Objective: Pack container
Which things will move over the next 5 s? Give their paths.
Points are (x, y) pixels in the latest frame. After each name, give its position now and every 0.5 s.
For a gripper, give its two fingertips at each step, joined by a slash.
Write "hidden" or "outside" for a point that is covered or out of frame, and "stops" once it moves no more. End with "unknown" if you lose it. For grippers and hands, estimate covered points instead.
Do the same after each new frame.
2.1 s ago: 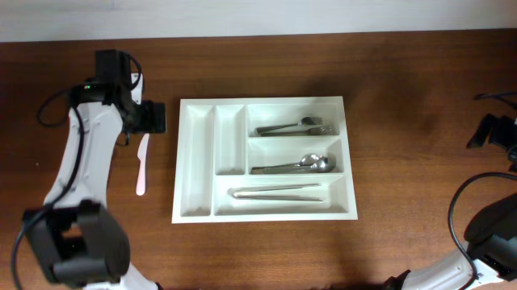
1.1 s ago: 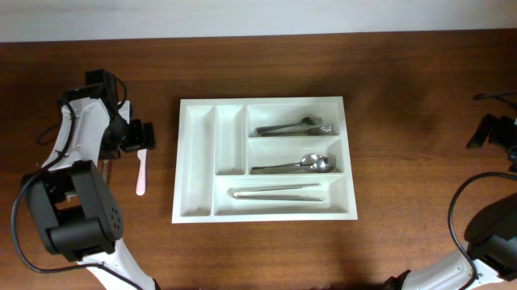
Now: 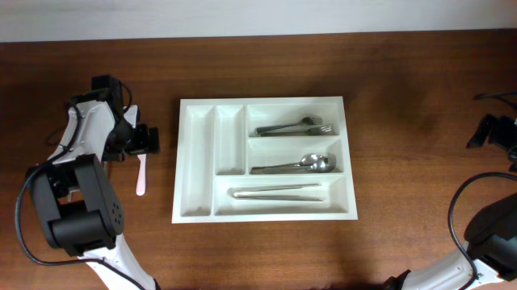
pink plastic knife: (142, 164) (142, 164) (142, 164) (142, 164) (142, 164) (142, 164) (140, 160) (144, 138) (189, 118) (224, 123) (242, 130)
robot's left gripper: (121, 158)/(157, 152) (122, 160)/(158, 157) (122, 157)/(158, 155) (123, 162)/(159, 157) (125, 166)/(160, 161) (136, 165)/(149, 163) (141, 164)/(144, 164) (136, 135)/(139, 134) (200, 117)/(203, 117) (243, 126)/(246, 126) (241, 122)/(244, 122)

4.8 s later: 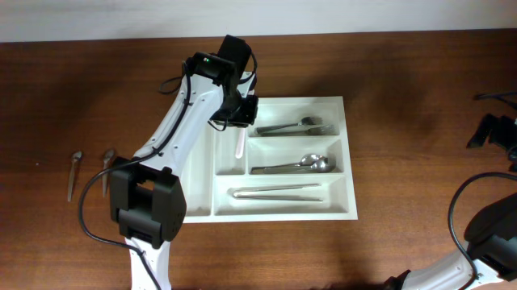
pink plastic knife: (245, 126) (238, 135) (229, 145) stops
robot's left gripper: (244, 123)/(247, 123) (234, 122)/(240, 122) (224, 119)/(239, 119) (146, 111)/(171, 111) (89, 123)/(129, 116) (87, 153)/(126, 148) (90, 173)/(128, 168) (92, 174)/(129, 169) (92, 166)/(129, 161) (95, 169)/(131, 165) (98, 173)/(132, 168)

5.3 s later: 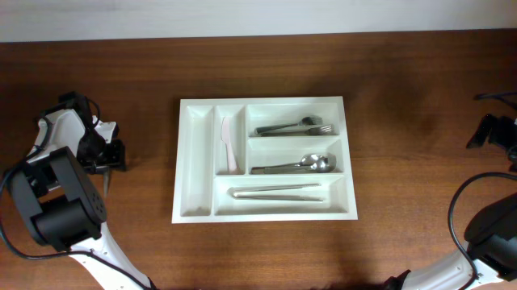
small metal teaspoon: (107, 171) (113, 169) (117, 171) (122, 147) (166, 128) (198, 136) (200, 147) stops
robot's left gripper: (105, 172)/(125, 169) (112, 171)/(118, 170) (115, 171)/(115, 171) (120, 148)/(120, 148) (179, 128)/(179, 128) (199, 128)/(200, 128) (191, 127)/(204, 127) (100, 127)/(141, 126) (47, 139)/(90, 132) (40, 163)/(80, 157) (55, 174)/(93, 170)

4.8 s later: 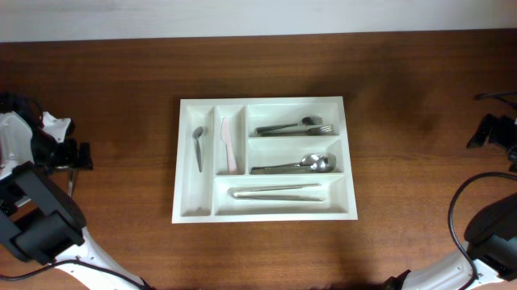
small metal teaspoon: (74, 174) (74, 174) (74, 174) (74, 174) (74, 174) (74, 174) (74, 174) (75, 173) (78, 173) (79, 155) (113, 117)
robot's left gripper: (54, 172)/(92, 168) (58, 177)/(96, 173) (58, 176)/(95, 172) (58, 175)/(95, 171) (57, 173)/(94, 170) (63, 178)/(99, 174) (64, 177)/(97, 173) (73, 175)/(88, 174) (79, 174)/(81, 174) (78, 167)/(78, 167) (118, 108)/(118, 108)

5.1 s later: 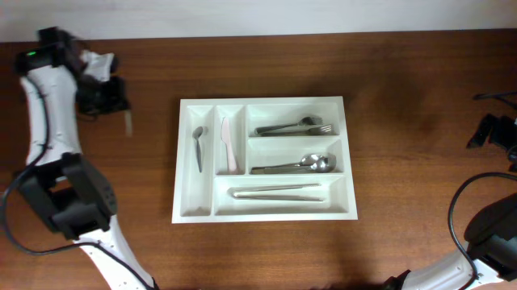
small metal teaspoon: (125, 109) (180, 117) (197, 137) (194, 144) stops
robot's left gripper: (135, 106)/(135, 106) (192, 115)/(192, 115) (191, 123)/(193, 123) (172, 126)/(208, 122) (127, 88)/(168, 81) (96, 72)/(146, 69) (62, 82)/(125, 83) (69, 145)/(130, 145) (65, 192)/(132, 192) (94, 201)/(153, 204) (96, 200)/(154, 204)

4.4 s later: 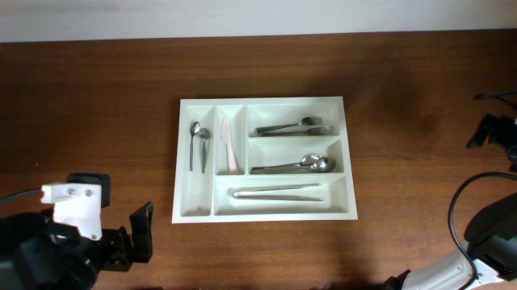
robot's left gripper: (92, 203)/(151, 206) (94, 194)/(153, 198) (102, 198)/(160, 203) (112, 159)/(166, 167) (134, 149)/(181, 164) (131, 166)/(180, 179) (137, 168)/(184, 180) (137, 173)/(184, 183) (142, 179)/(186, 189) (123, 184)/(168, 185) (120, 185)/(166, 185)

